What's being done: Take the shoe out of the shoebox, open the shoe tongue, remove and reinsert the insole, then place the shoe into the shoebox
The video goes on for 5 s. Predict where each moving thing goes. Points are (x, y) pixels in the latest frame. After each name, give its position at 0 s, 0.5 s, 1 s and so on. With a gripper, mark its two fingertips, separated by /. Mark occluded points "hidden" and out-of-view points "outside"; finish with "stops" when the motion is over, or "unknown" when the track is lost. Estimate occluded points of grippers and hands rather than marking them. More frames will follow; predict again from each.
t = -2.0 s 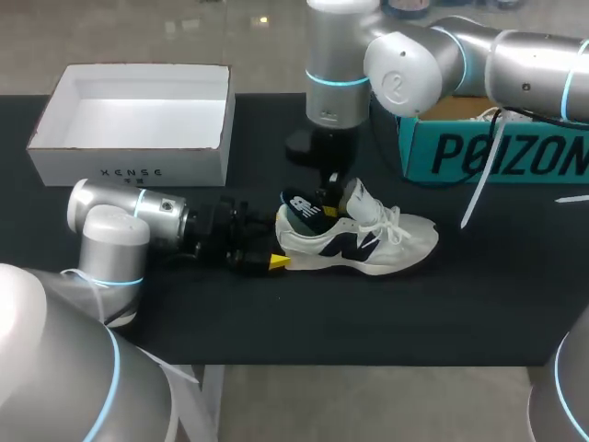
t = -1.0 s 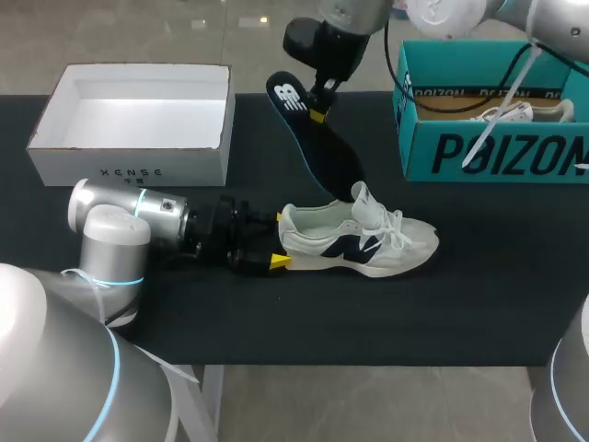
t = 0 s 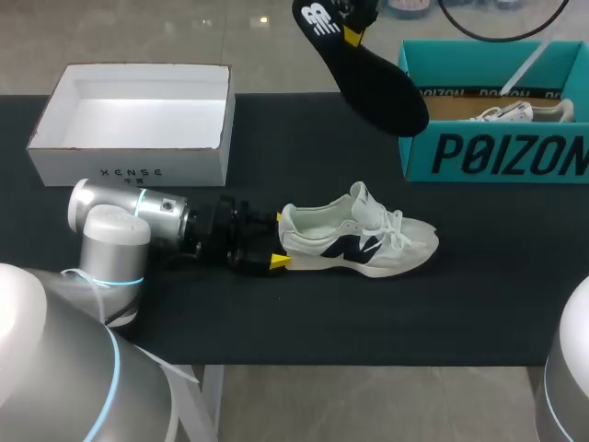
black and blue insole: (364, 71) (363, 78) (393, 95) (383, 95) (378, 94) (371, 98) (367, 100) stops
robot's left gripper: (292, 232)/(289, 260) (292, 232)/(289, 260) (292, 232)/(289, 260) (292, 232)/(289, 260) (292, 232)/(289, 260) (292, 232)/(289, 260) (292, 232)/(289, 260) (290, 223)/(286, 259) (279, 227)/(271, 263) (268, 199)/(251, 234) (275, 191)/(255, 221)
robot's right gripper: (351, 44)/(352, 44) (350, 48)/(351, 48) (382, 59)/(382, 59) (376, 65)/(377, 64) (381, 64)/(382, 63) (376, 69)/(376, 68) (371, 67)/(371, 67) stops

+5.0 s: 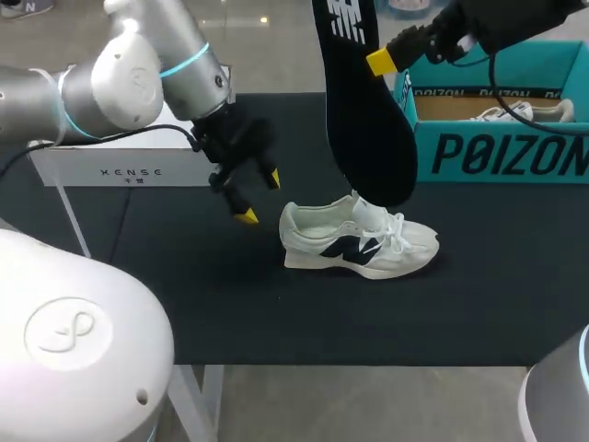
white sneaker: (357, 241) (357, 241) (357, 241) (357, 241) (357, 241) (357, 241) (357, 241) (357, 241) (349, 225) (339, 200) (342, 215)
black and blue insole: (364, 99) (364, 99) (372, 98) (378, 98) stops
robot's left gripper: (274, 191)/(255, 221) (278, 184)/(260, 216) (277, 185)/(260, 216) (287, 177)/(269, 209) (321, 176)/(305, 208) (334, 197)/(322, 229) (332, 210)/(327, 225) (332, 217)/(332, 219) (327, 196)/(326, 197) (330, 162)/(329, 163) (348, 176)/(346, 176)
robot's right gripper: (371, 67)/(371, 67) (371, 67)/(371, 67) (381, 64)/(382, 63) stops

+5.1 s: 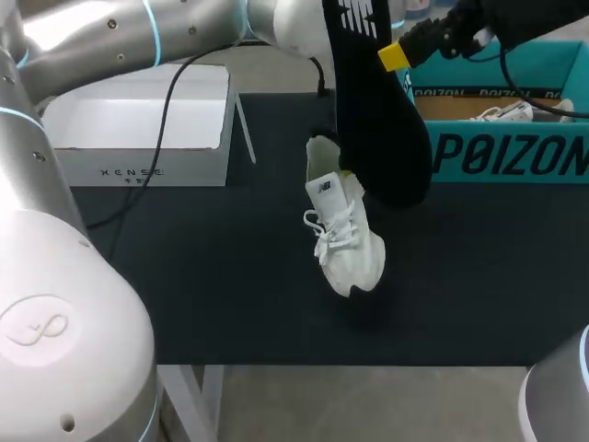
white sneaker: (343, 220) (354, 241) (352, 257) (351, 269) stops
robot's left gripper: (352, 183)/(350, 183) (364, 206)/(362, 205) (362, 229)/(360, 228) (366, 236)/(358, 234) (395, 199)/(353, 200) (368, 157)/(323, 171) (341, 155)/(303, 183) (332, 148)/(307, 189) (331, 148)/(316, 191) (324, 148)/(323, 189) (346, 136)/(344, 177)

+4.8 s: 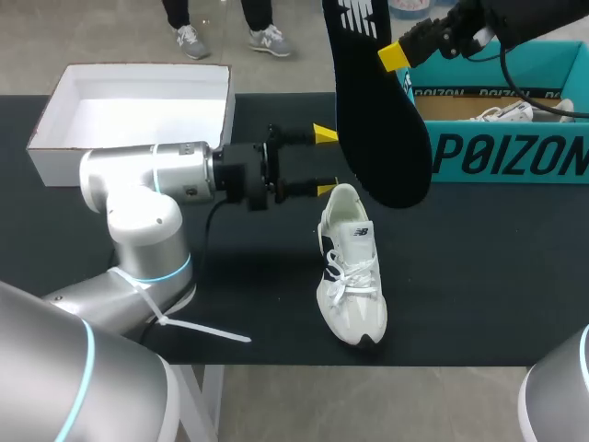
black and blue insole: (377, 98) (377, 98) (377, 98) (377, 98) (413, 106) (443, 150) (421, 155) (397, 147) (368, 153) stops
robot's left gripper: (338, 141)/(337, 181) (351, 134)/(349, 175) (351, 134)/(349, 175) (351, 134)/(349, 175) (353, 135)/(350, 175) (362, 133)/(357, 169) (366, 136)/(361, 170) (364, 137)/(359, 171) (365, 139)/(359, 173) (363, 151)/(361, 162) (362, 156)/(362, 158)
robot's right gripper: (383, 63)/(383, 62) (383, 63)/(383, 62) (383, 63)/(383, 62) (383, 63)/(383, 62) (426, 75)/(426, 75) (455, 123)/(455, 123) (433, 128)/(433, 128) (408, 120)/(408, 121) (373, 127)/(373, 127) stops

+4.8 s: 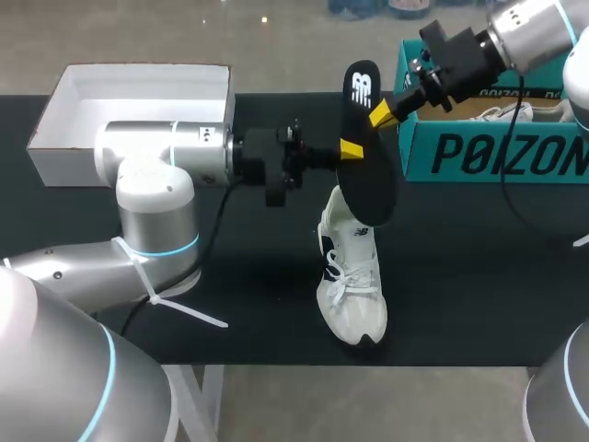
black and blue insole: (366, 147) (364, 153) (363, 160) (361, 166) (364, 164) (366, 163) (365, 160) (362, 146) (366, 140) (365, 135) (363, 131)
robot's left gripper: (362, 156)/(362, 157) (360, 157)/(360, 159) (355, 164)/(355, 165) (357, 165)/(357, 167) (362, 163)/(362, 165) (363, 163)/(363, 165) (364, 159)/(364, 161) (356, 143)/(356, 145) (363, 144)/(364, 146) (357, 142)/(358, 144) (357, 139)/(358, 140)
robot's right gripper: (372, 123)/(372, 123) (374, 128)/(384, 135) (391, 122)/(420, 125) (432, 95)/(467, 86) (461, 89)/(503, 71) stops

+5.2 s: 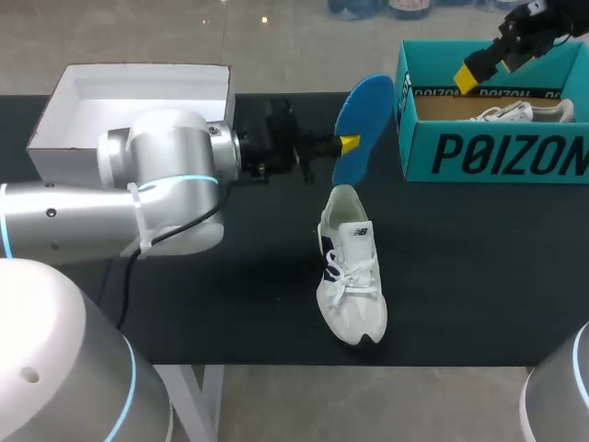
black and blue insole: (363, 129) (372, 128) (362, 119) (351, 129) stops
robot's left gripper: (357, 139)/(358, 140) (367, 145)/(368, 146) (357, 133)/(357, 133) (348, 130)/(348, 130) stops
robot's right gripper: (460, 88)/(502, 70) (459, 88)/(502, 69) (459, 88)/(502, 69) (459, 88)/(502, 69) (460, 88)/(502, 70) (460, 88)/(502, 70) (459, 88)/(502, 70) (459, 88)/(502, 70) (453, 82)/(501, 67) (414, 99)/(465, 85) (402, 98)/(452, 82)

